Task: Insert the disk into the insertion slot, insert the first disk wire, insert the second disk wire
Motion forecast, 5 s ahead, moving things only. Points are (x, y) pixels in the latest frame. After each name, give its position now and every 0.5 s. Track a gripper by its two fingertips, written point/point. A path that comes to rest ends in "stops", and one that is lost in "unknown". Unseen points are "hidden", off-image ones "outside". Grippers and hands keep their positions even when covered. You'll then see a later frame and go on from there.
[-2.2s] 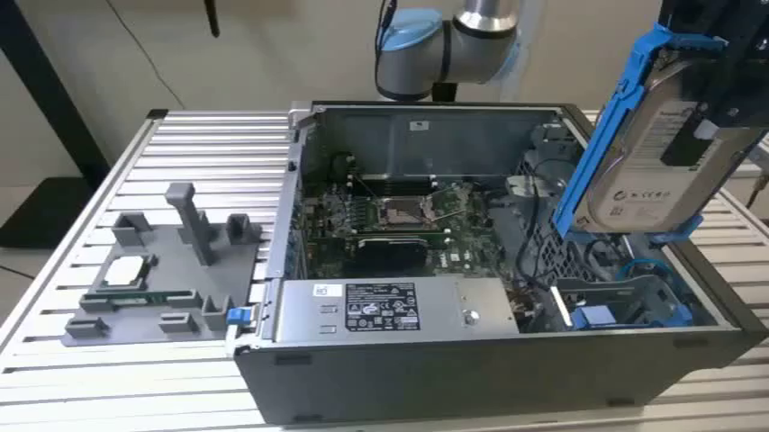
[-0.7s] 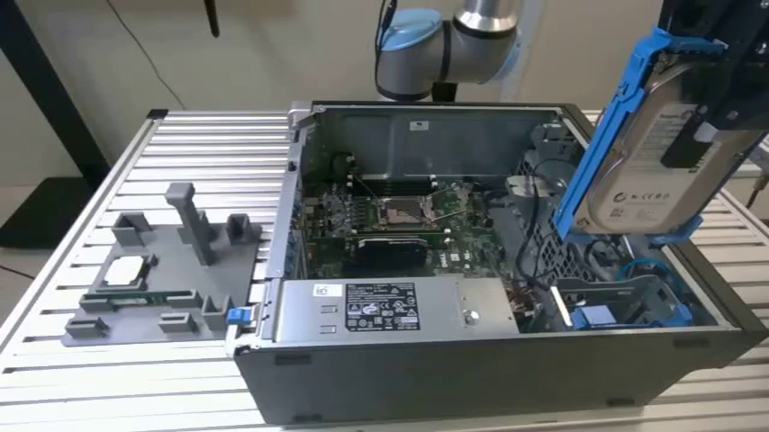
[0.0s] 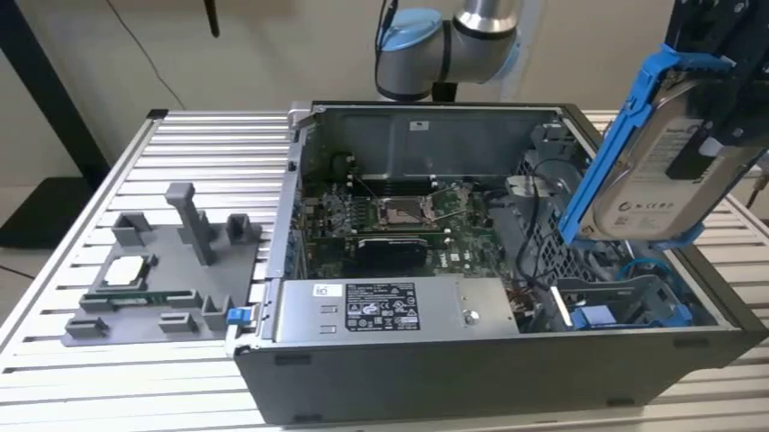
hard disk in blue caddy: (658, 154) (666, 162) (672, 170) (669, 179) (666, 188) (664, 197) (660, 206) (655, 215) (652, 223) (650, 228) (648, 234)
gripper: (668, 162)/(668, 162) (676, 169)/(676, 169) (683, 176)/(683, 176) (682, 185)/(682, 185) (678, 195)/(678, 195) (676, 202)/(676, 202) (673, 211)/(673, 211) (666, 219)/(666, 219) (661, 226)/(661, 226) (659, 232)/(659, 232) (658, 237)/(658, 237)

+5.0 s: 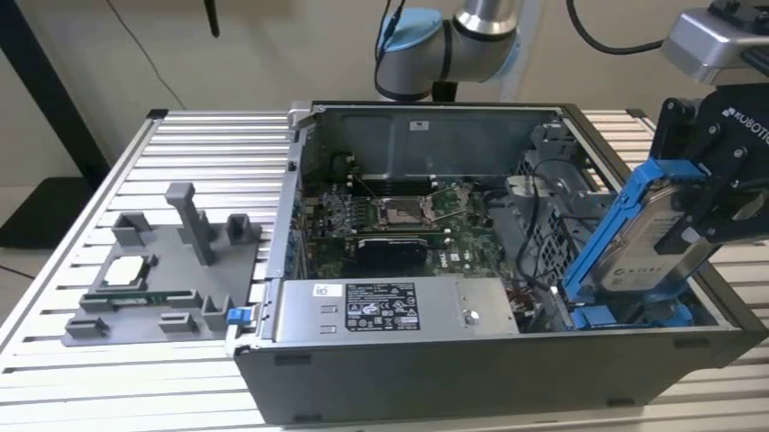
hard disk in blue caddy: (648, 234) (646, 238) (643, 241) (640, 244) (631, 259) (621, 274) (612, 289) (604, 302) (595, 319) stops
gripper: (658, 237)/(658, 237) (655, 240)/(655, 240) (652, 242)/(652, 242) (649, 244)/(649, 244) (645, 249)/(645, 249) (639, 255)/(639, 255) (639, 255)/(639, 255) (624, 210)/(676, 287) (632, 198)/(687, 276) (630, 185)/(685, 260) (621, 183)/(672, 255)

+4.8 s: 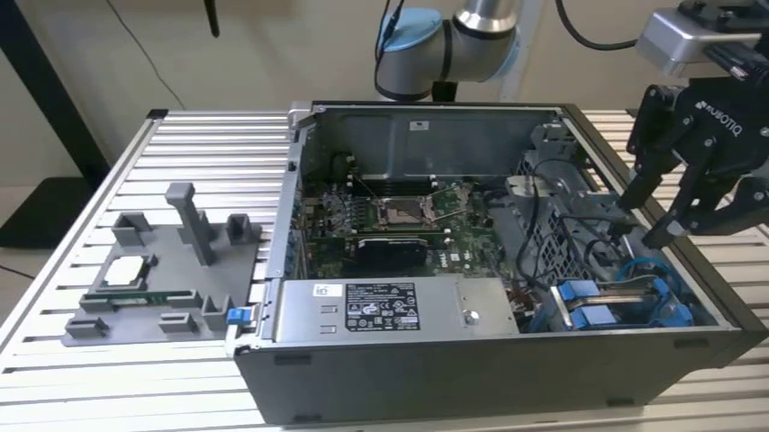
gripper: (624, 181)/(676, 254) (618, 186)/(667, 258) (613, 190)/(661, 262) (611, 190)/(659, 262) stops

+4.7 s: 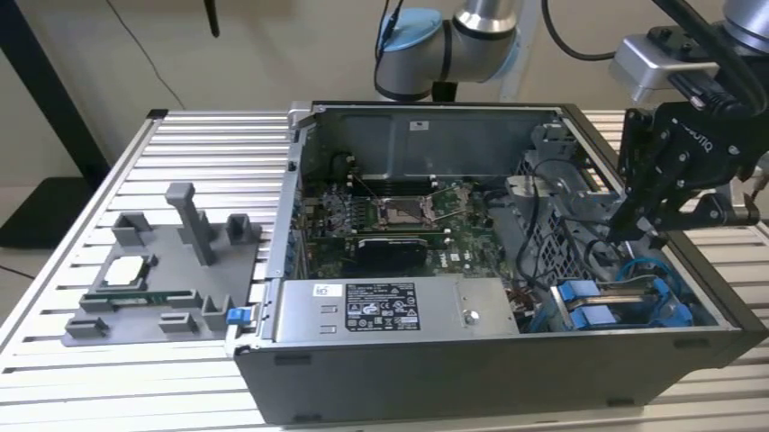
black disk cable with connector: (598, 227) (598, 226) (598, 225) (597, 224) (600, 226) (602, 228) (605, 230) (607, 232) (609, 235) (610, 238) (612, 241)
gripper: (609, 189)/(655, 261) (608, 185)/(652, 258) (608, 184)/(652, 257) (620, 227)/(620, 227) (623, 229)/(623, 229) (630, 233)/(630, 233) (635, 239)/(635, 239) (641, 246)/(641, 246) (640, 253)/(640, 253) (640, 259)/(640, 259) (640, 265)/(640, 265)

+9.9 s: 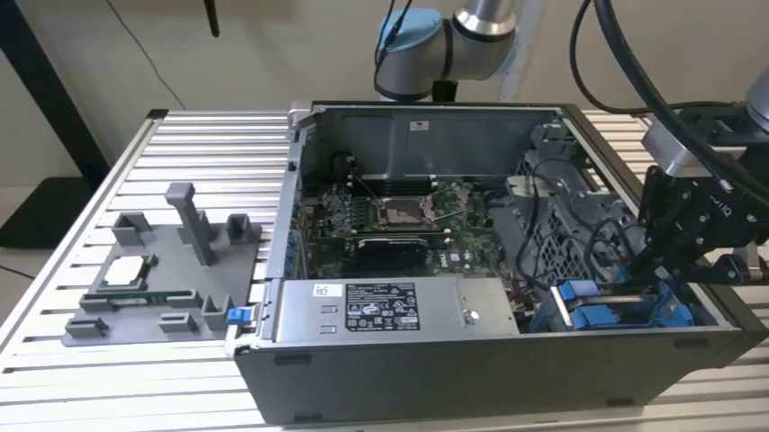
gripper: (640, 276)/(640, 276) (638, 277)/(638, 277) (636, 280)/(636, 280) (625, 237)/(664, 310) (633, 225)/(675, 298) (642, 211)/(687, 285) (642, 210)/(688, 284) (649, 209)/(695, 283) (656, 205)/(703, 277) (660, 201)/(707, 272) (656, 200)/(702, 270)

